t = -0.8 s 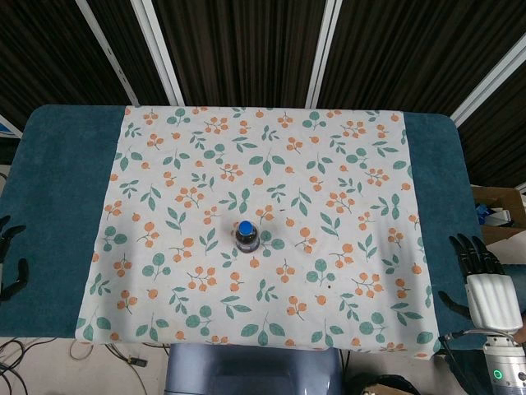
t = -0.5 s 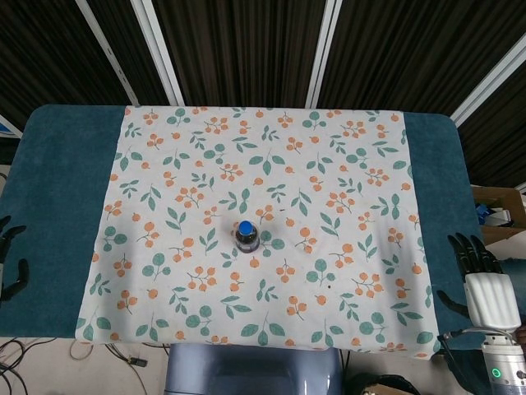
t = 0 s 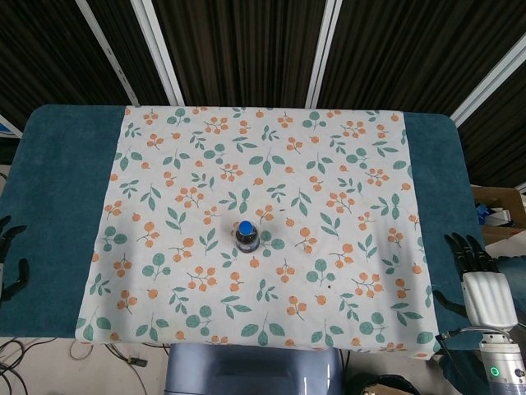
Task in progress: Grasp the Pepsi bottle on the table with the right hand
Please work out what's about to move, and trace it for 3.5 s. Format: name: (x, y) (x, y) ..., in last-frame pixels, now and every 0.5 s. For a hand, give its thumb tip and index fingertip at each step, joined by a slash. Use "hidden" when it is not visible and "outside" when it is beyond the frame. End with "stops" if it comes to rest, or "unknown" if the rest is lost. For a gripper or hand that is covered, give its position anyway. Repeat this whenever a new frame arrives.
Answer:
right robot hand: (433, 291)/(445, 235) (429, 292)/(443, 235) (389, 279)/(396, 223) (328, 265)/(331, 209) (286, 262)/(288, 210) (264, 260)/(263, 215) (249, 257)/(248, 221) (246, 254)/(247, 223)

